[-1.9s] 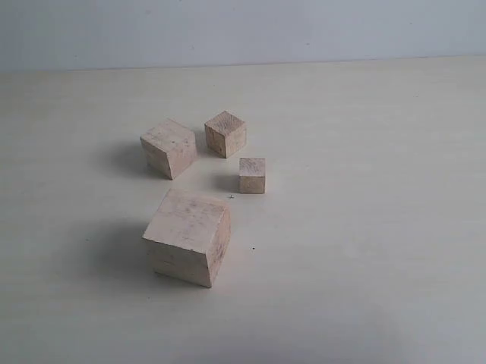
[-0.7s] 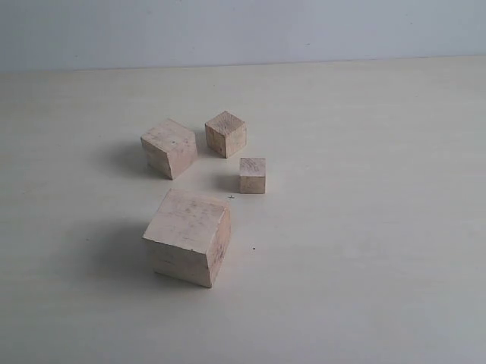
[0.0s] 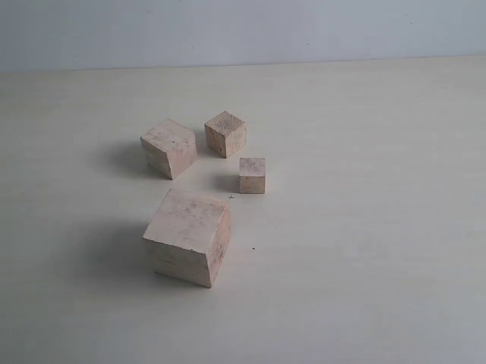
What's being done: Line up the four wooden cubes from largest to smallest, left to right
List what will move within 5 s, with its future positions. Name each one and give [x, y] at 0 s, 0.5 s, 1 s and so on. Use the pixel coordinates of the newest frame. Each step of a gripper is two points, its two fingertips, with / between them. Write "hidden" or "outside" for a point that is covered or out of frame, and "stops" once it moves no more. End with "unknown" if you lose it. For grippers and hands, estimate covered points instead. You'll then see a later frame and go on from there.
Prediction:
largest wooden cube: [188, 237] [188, 237] [188, 237] [188, 237] [190, 228] [181, 212] [172, 196] [165, 182] [164, 186] [163, 190] [163, 191]
robot's right gripper: outside [269, 153]/[269, 153] [171, 200]/[204, 142] [159, 247]/[189, 185] [171, 252]/[197, 205] [138, 191]/[163, 143] [132, 208]/[140, 163] [154, 203]/[163, 161] [155, 213]/[164, 172] [152, 213]/[163, 174] [139, 186]/[153, 141]

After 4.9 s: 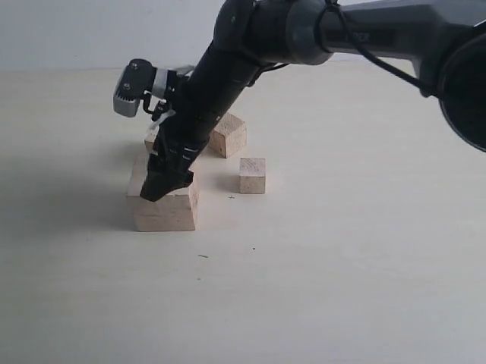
second-largest wooden cube: [172, 145] [172, 145] [172, 145] [172, 145] [172, 145] [172, 145] [173, 143] [173, 121] [210, 108] [234, 142] [232, 195]
robot's right gripper: [145, 198]/[158, 153] [123, 117]/[149, 71] [145, 116]/[175, 76] [145, 119]/[172, 82] [152, 136]/[175, 99] [159, 139]/[181, 104] [161, 146]/[183, 114] [164, 143]/[180, 117] [210, 79]/[218, 47] [239, 135]/[241, 109] [230, 193]/[223, 163]

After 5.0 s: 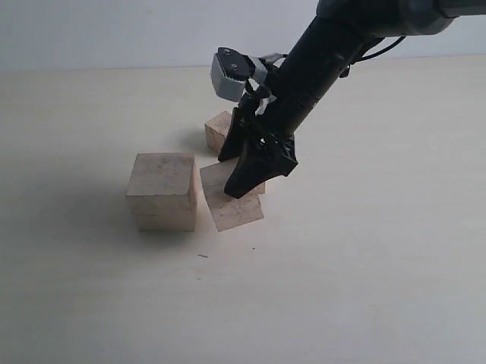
largest wooden cube: [163, 191] [159, 191] [154, 191] stops
second-largest wooden cube: [232, 195] [221, 197] [210, 199] [209, 196] stops
second-smallest wooden cube: [226, 134] [226, 134] [226, 134] [226, 134] [226, 134] [226, 134] [226, 134] [226, 134] [230, 119] [270, 137] [272, 176]
robot's right gripper: [230, 193]/[223, 163] [218, 205]/[218, 177] [210, 202]/[210, 175] [208, 197]/[210, 168] [211, 210]/[214, 176] [198, 143]/[208, 105] [219, 119]/[249, 93] [209, 134]/[238, 112] [215, 132]/[234, 114] [268, 144]/[272, 119] [269, 190]/[263, 163]

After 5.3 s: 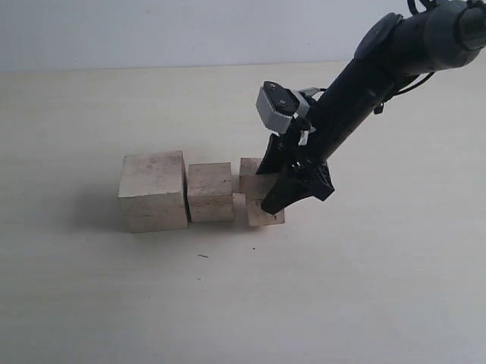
largest wooden cube: [153, 191] [153, 191] [153, 191] [146, 192] stops
second-largest wooden cube: [210, 193] [210, 193] [208, 193] [200, 195] stops
second-smallest wooden cube: [264, 199] [254, 195] [249, 191] [240, 196] stops
smallest wooden cube: [252, 175] [251, 170] [250, 168] [250, 168] [250, 168] [250, 168] [250, 168] [250, 168] [249, 167] [247, 166] [253, 166]
robot's right gripper: [265, 210]/[258, 184] [254, 206]/[249, 179] [249, 201]/[243, 173] [240, 211]/[234, 183] [237, 210]/[232, 182] [230, 195]/[228, 163] [236, 120]/[259, 104] [229, 123]/[261, 117] [234, 146]/[269, 142] [233, 158]/[267, 154] [229, 160]/[263, 157]

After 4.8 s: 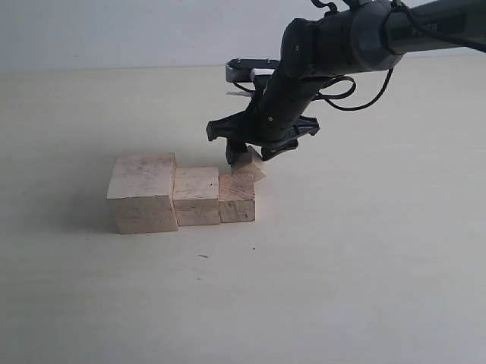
smallest wooden cube: [248, 165] [260, 167] [261, 169] [299, 147] [300, 156] [288, 180] [281, 191] [273, 206] [273, 206] [273, 206] [271, 201]
robot's right gripper: [229, 159]/[264, 157] [221, 163]/[270, 156] [238, 161]/[266, 157] [275, 132]/[295, 117] [282, 147]/[283, 129] [274, 175]/[271, 155] [267, 194]/[264, 174] [263, 194]/[261, 171] [280, 190]/[281, 167] [302, 207]/[313, 189] [285, 231]/[298, 209]

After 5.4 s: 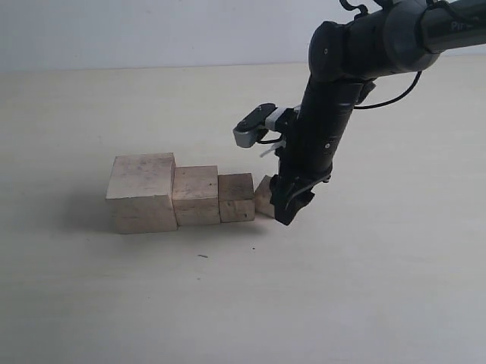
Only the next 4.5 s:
robot's right gripper: [280, 222]/[296, 200] [287, 223]/[301, 201] [288, 227]/[301, 204] [273, 225]/[283, 201] [285, 219]/[290, 193] [277, 206]/[283, 180] [265, 208]/[269, 181] [265, 211]/[269, 184] [260, 211]/[263, 184] [257, 195]/[261, 167]

